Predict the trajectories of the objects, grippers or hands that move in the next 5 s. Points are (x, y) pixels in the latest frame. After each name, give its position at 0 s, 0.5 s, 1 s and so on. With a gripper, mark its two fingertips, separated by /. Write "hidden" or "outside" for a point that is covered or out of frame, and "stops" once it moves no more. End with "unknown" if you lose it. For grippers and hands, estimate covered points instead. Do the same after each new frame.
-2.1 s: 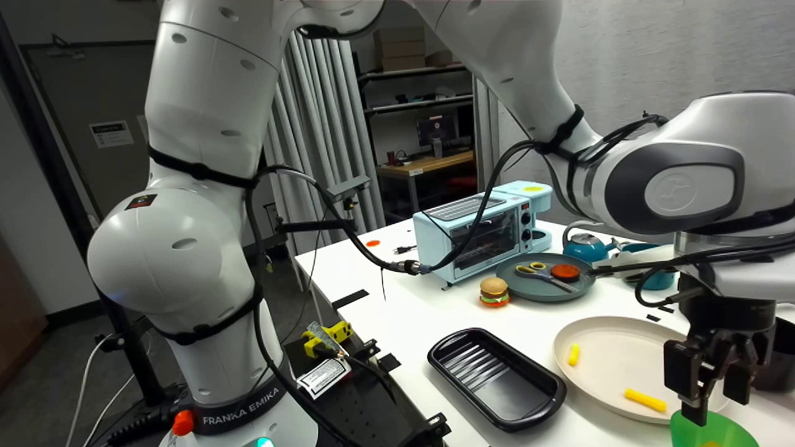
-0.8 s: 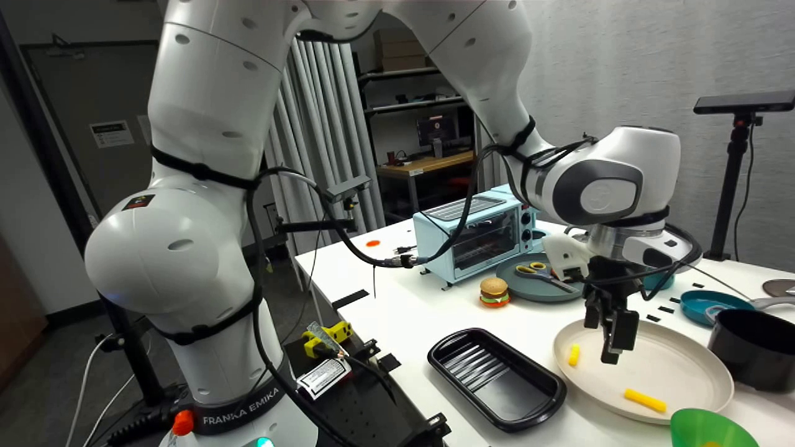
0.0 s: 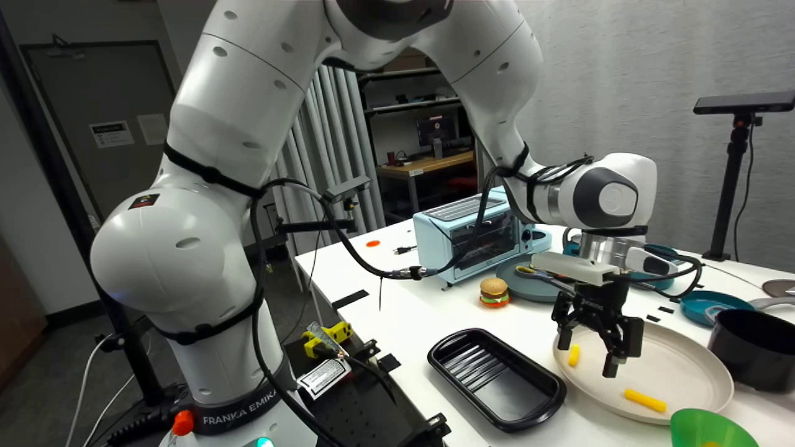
yellow toy fry: (574, 355) (574, 355) (574, 355) (574, 355) (577, 356) (580, 358) (583, 359) (585, 358) (588, 358) (601, 364) (613, 371)
gripper: (608, 375)/(565, 350) (633, 371)/(579, 357) (632, 358)/(578, 347) (615, 351)/(564, 341) (616, 362)/(565, 350) (634, 377)/(579, 362) (647, 382)/(590, 366) (628, 373)/(575, 358) (636, 373)/(582, 359) (651, 374)/(595, 360) (667, 387)/(608, 369)

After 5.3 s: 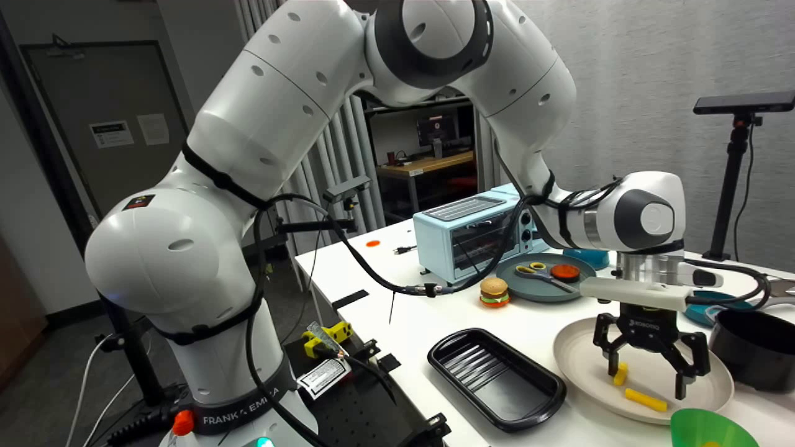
yellow toy fry: (620, 374) (622, 374) (624, 375) (628, 378) (632, 382) stops
gripper: (679, 396)/(617, 376) (681, 403)/(619, 379) (680, 400)/(620, 376) (687, 396)/(626, 372) (691, 412)/(630, 384) (694, 414)/(633, 384) (688, 418)/(633, 384) (670, 414)/(627, 378) (661, 411)/(625, 373) (664, 410)/(630, 371) (657, 405)/(626, 366)

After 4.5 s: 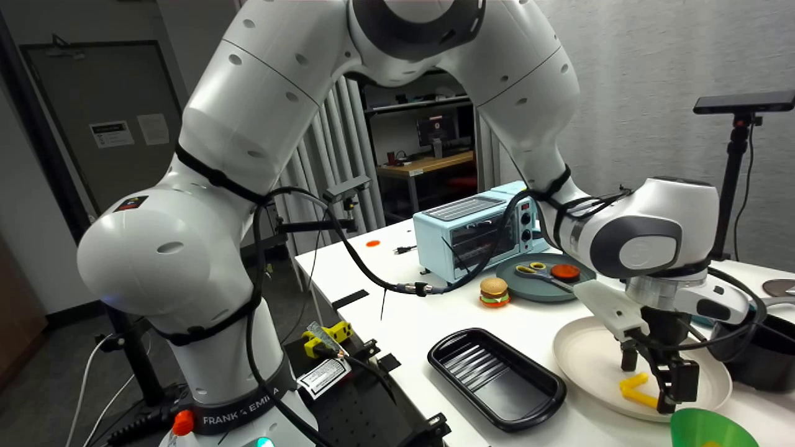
yellow toy fry: (634, 382) (634, 382) (634, 381) (635, 383) (636, 385) (639, 388) (642, 391) (657, 389) (671, 388) (685, 387) (695, 397)
yellow toy fry: (643, 399) (643, 399) (642, 397) (643, 397) (645, 397) (646, 397) (647, 397) (664, 396) (680, 395) (696, 395) (709, 409)
gripper: (663, 410)/(629, 372) (659, 405)/(627, 366) (651, 402)/(620, 364) (647, 406)/(617, 367) (644, 404)/(622, 376) (653, 409)/(634, 384) (650, 403)/(641, 390) (661, 392)/(651, 380) (677, 382)/(665, 369) (702, 402)/(688, 387) (716, 418)/(701, 401)

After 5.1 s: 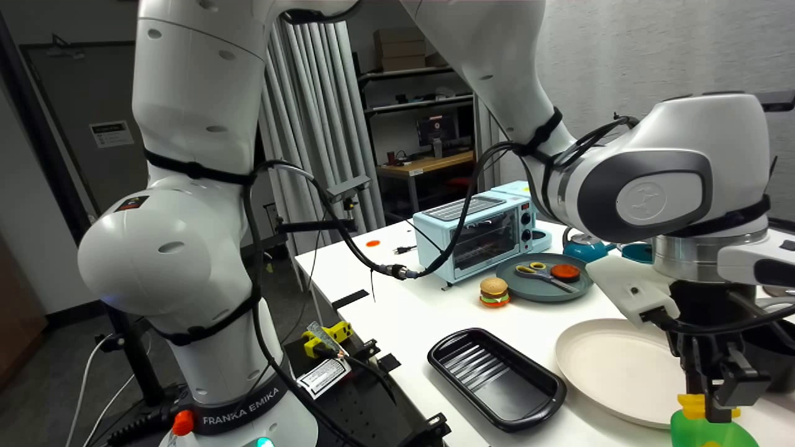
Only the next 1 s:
yellow toy fry: (698, 400) (665, 404) (657, 357)
gripper: (718, 420)/(699, 399) (733, 430)/(686, 380) (735, 430)/(685, 377)

